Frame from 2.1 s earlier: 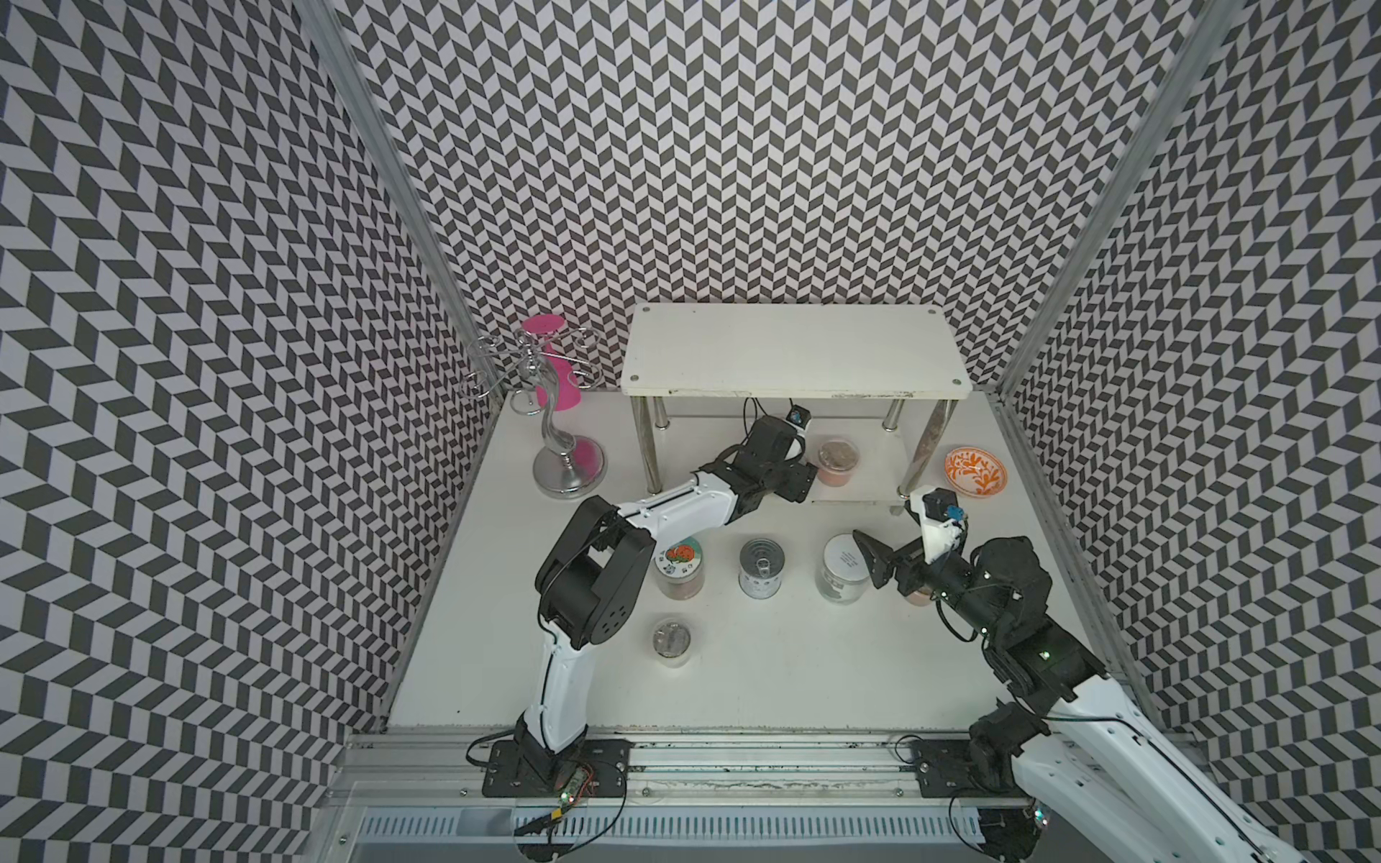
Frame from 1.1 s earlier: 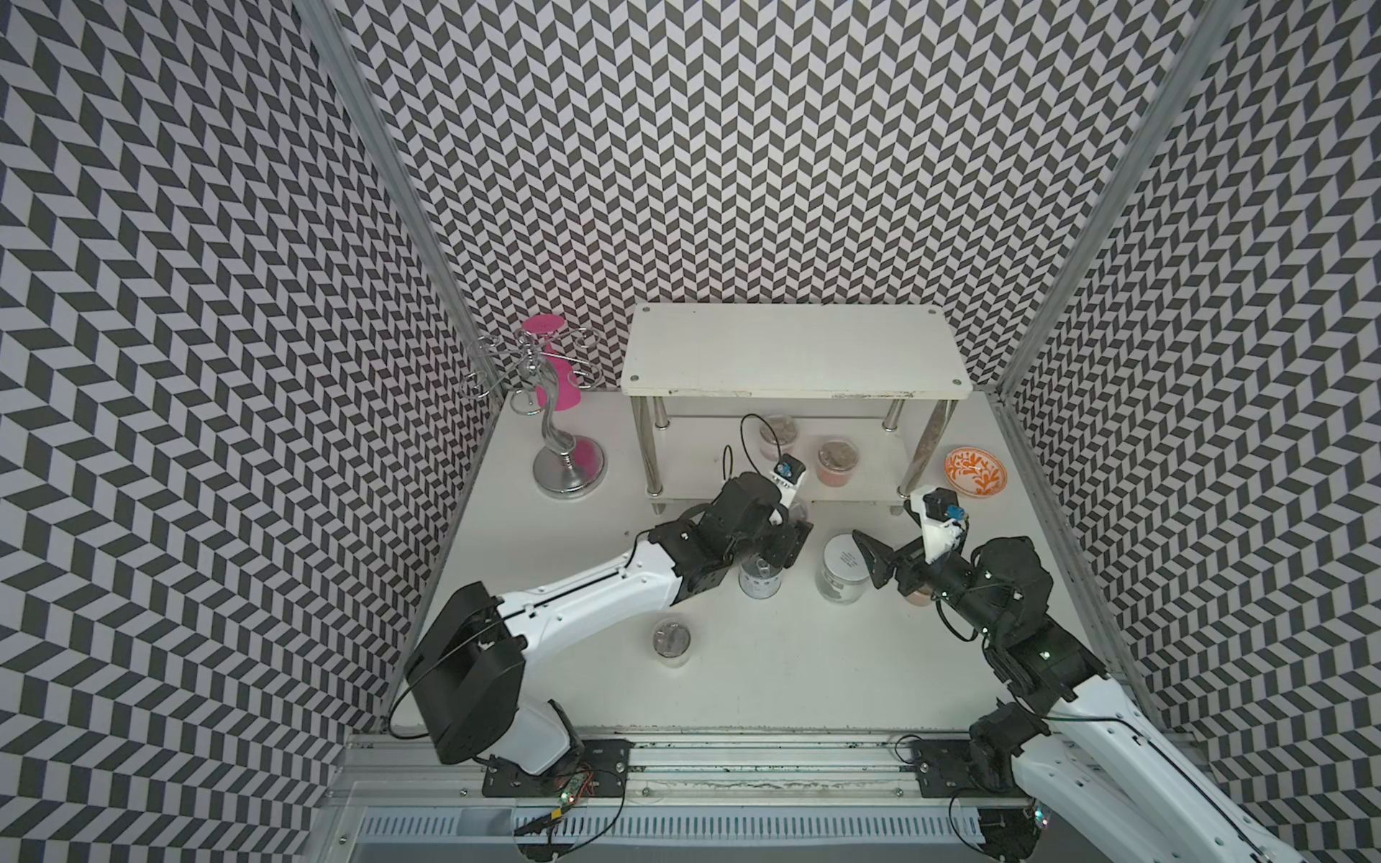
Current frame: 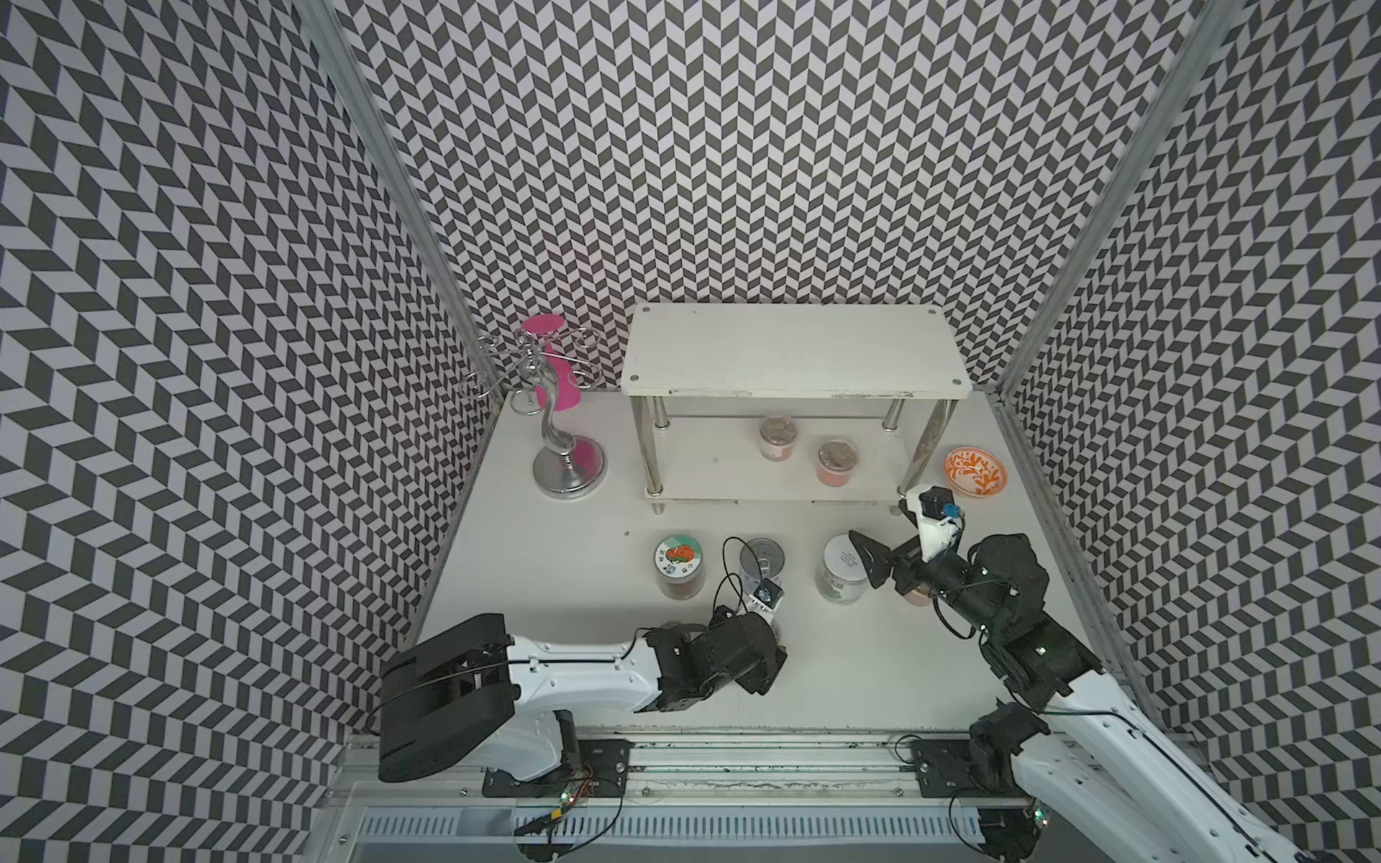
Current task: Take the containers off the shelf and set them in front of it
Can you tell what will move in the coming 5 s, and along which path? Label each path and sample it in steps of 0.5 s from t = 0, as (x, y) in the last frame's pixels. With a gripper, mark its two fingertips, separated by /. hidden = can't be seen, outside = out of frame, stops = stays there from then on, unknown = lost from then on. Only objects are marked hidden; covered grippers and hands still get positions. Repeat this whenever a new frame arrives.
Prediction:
robot's left gripper: (744, 621)/(782, 650) (734, 614)/(782, 651) (736, 535)/(788, 567) (745, 462)/(793, 480) (756, 427)/(802, 440) (755, 420)/(800, 432) (748, 443)/(792, 454) (754, 425)/(799, 436) stops

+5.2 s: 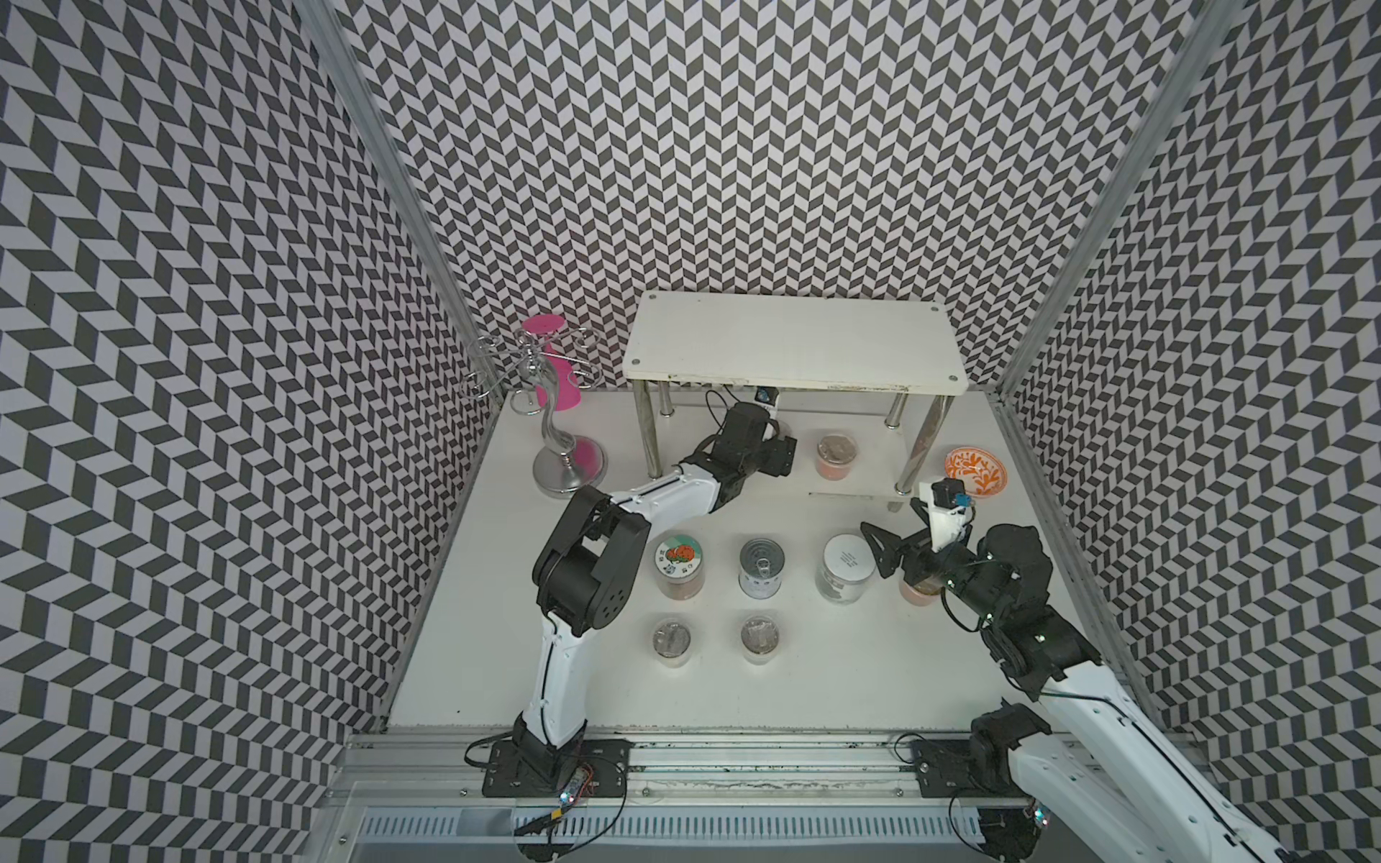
clear tub with brown contents: (779, 436) (795, 500) (831, 606) (844, 643) stops
robot's left gripper: (759, 431)/(795, 442) (765, 477)/(804, 496) (815, 578)/(849, 619) (837, 624)/(861, 672) (847, 627)/(871, 677) (846, 615)/(874, 675) (830, 592)/(863, 654) (786, 559)/(824, 611) (775, 558)/(814, 607) stops
robot's right gripper: (862, 524)/(910, 502) (862, 525)/(910, 502) (864, 526)/(912, 503) (869, 524)/(918, 503) (872, 522)/(922, 501) (866, 523)/(914, 503) (841, 509)/(888, 501) (825, 469)/(872, 469) (813, 452)/(861, 450) stops

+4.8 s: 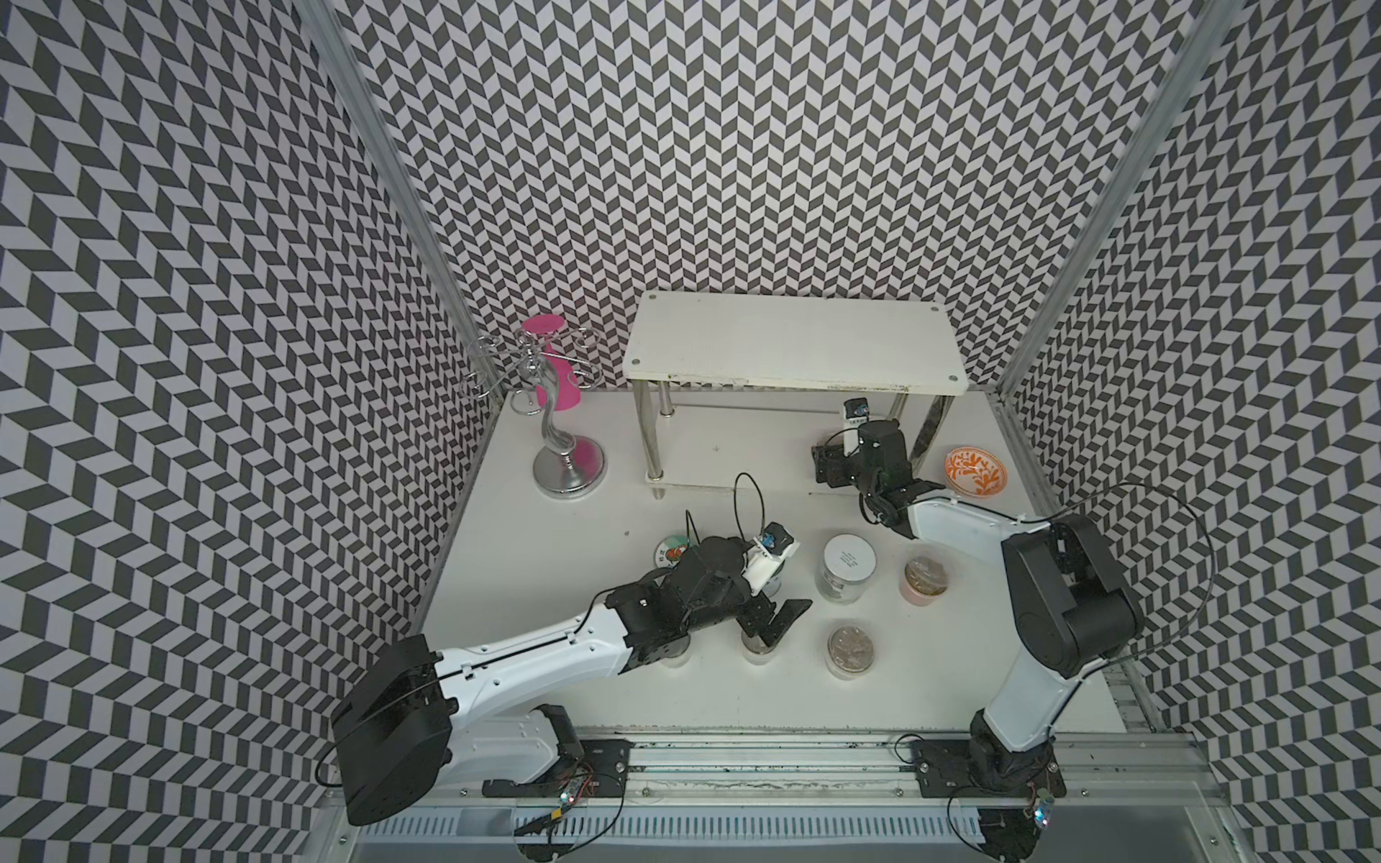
clear tub with reddish contents: (835, 455) (843, 467) (879, 517) (904, 552) hidden hidden hidden hidden hidden (936, 647) (936, 647)
robot's left gripper: (770, 556)/(810, 604) (767, 555)/(807, 602) (763, 551)/(803, 595) (759, 551)/(800, 594) (753, 550)/(794, 592) (744, 547)/(786, 586) (732, 545)/(775, 584) (720, 549)/(763, 586) stops
robot's right gripper: (815, 448)/(856, 442) (820, 461)/(860, 452) (858, 513)/(902, 505) (884, 558)/(932, 564) (889, 588)/(939, 604) (907, 605)/(957, 633) (918, 624)/(964, 659) (918, 620)/(974, 663) (919, 608)/(975, 653) (927, 554)/(987, 594) (944, 515)/(1004, 542)

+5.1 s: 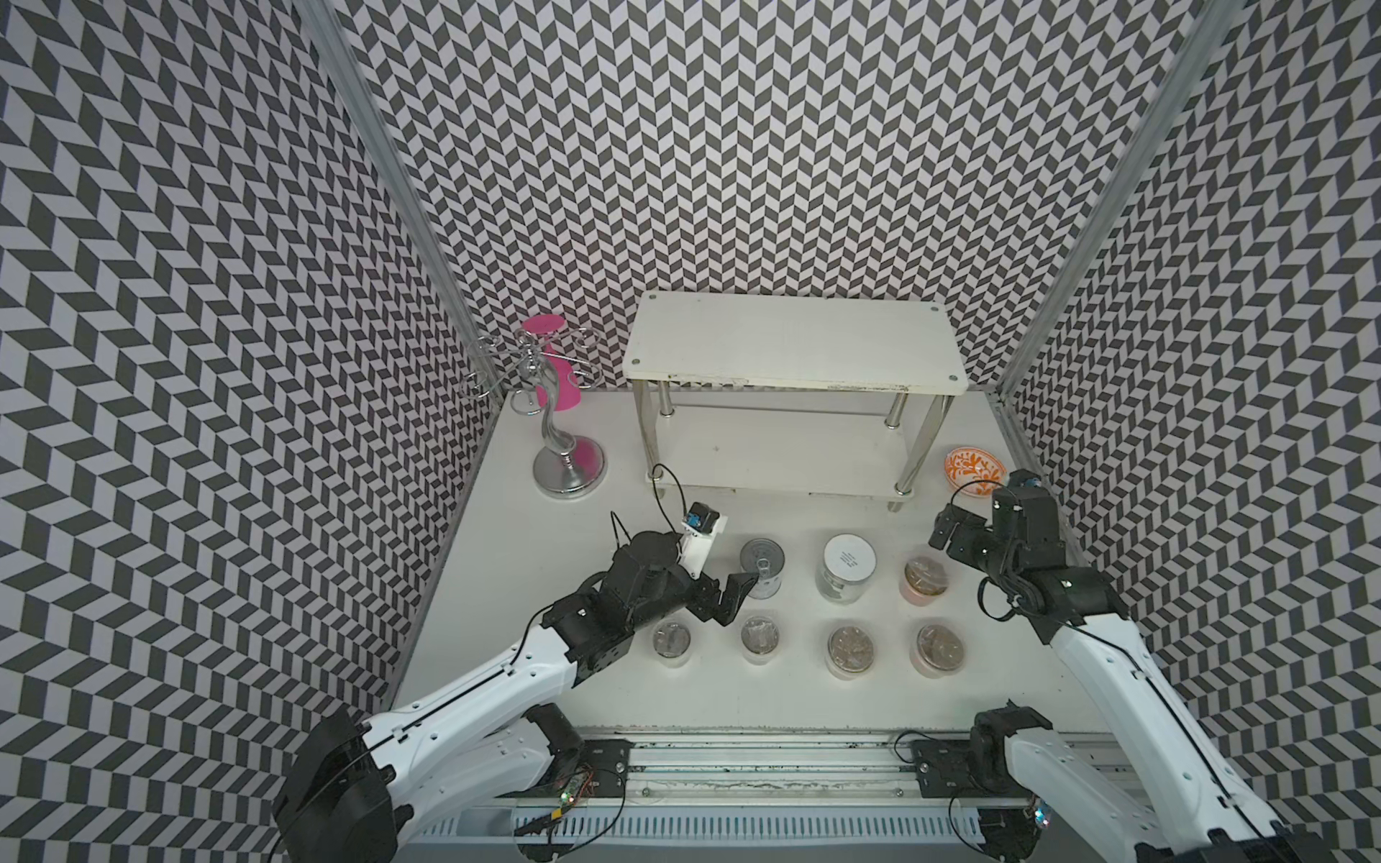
clear tub with orange-brown contents: (923, 580) (923, 580) (923, 580) (923, 580) (923, 580) (923, 581) (920, 582) (915, 585) (905, 592) (895, 598) (893, 600)
robot's right gripper: (940, 517)/(999, 542) (918, 537)/(972, 556) (907, 544)/(959, 561) (909, 546)/(954, 561) (911, 548)/(954, 562) (911, 549)/(954, 563) (911, 552)/(952, 565) (905, 561)/(943, 572) (899, 571)/(935, 580) (894, 579)/(925, 584) (895, 582)/(923, 587)

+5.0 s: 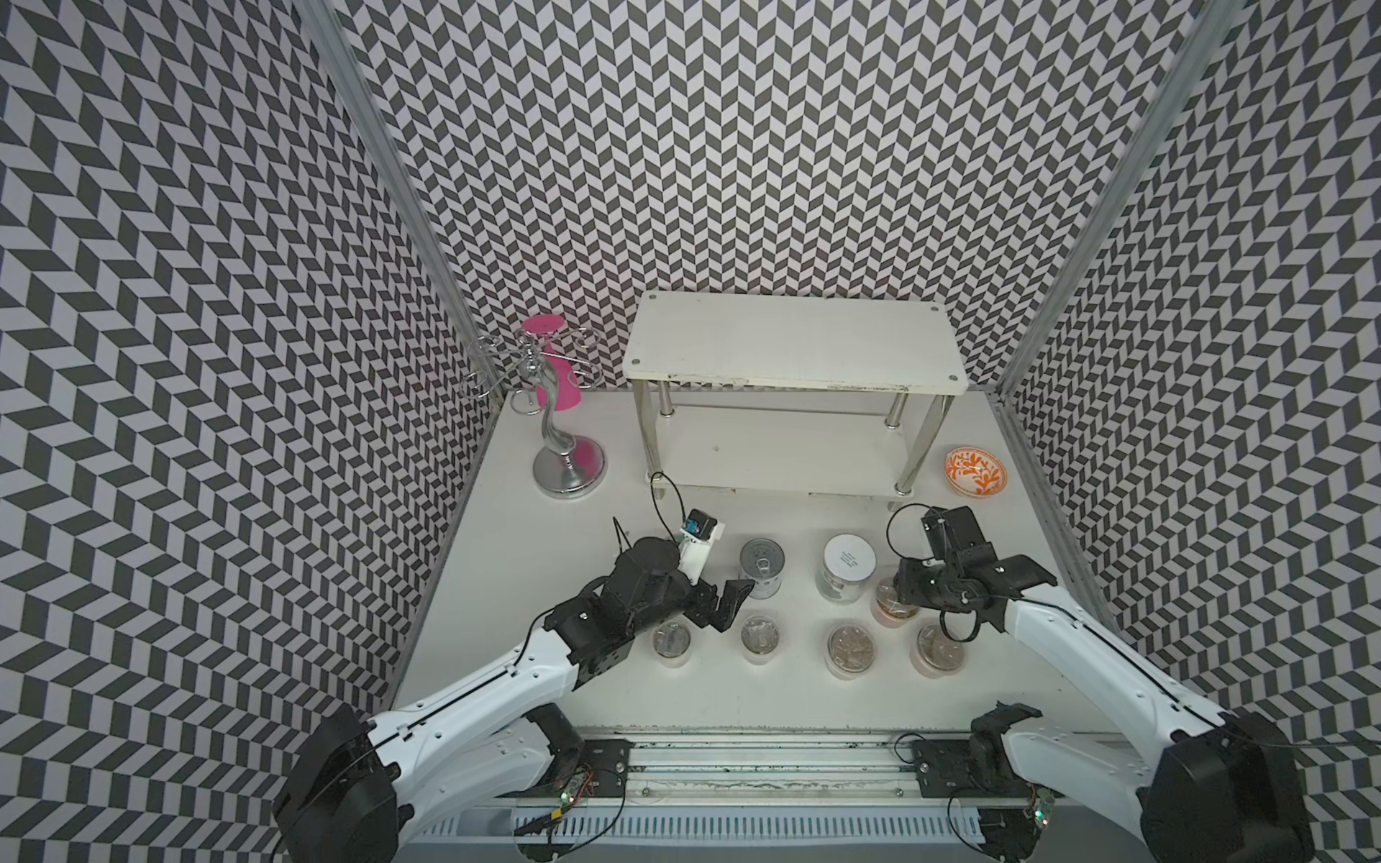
clear tub with orange-brown contents: (893, 600) (893, 600) (893, 600) (893, 601) hidden hidden hidden hidden hidden (913, 576) (913, 576)
robot's left gripper: (707, 553)/(753, 584) (707, 554)/(753, 585) (708, 555)/(753, 586) (709, 557)/(755, 587) (709, 556)/(754, 587) (709, 557)/(755, 587) (710, 559)/(755, 589) (710, 559)/(755, 589) (708, 556)/(753, 586) (663, 509)/(716, 529) (544, 519)/(598, 504)
robot's right gripper: (895, 582)/(923, 587) (895, 583)/(924, 588) (897, 573)/(927, 579) (870, 570)/(898, 572) (867, 595)/(897, 599) (870, 603)/(899, 608) (878, 596)/(908, 602) (895, 576)/(924, 582) (895, 567)/(931, 573) (918, 513)/(961, 524) (960, 500)/(1016, 519)

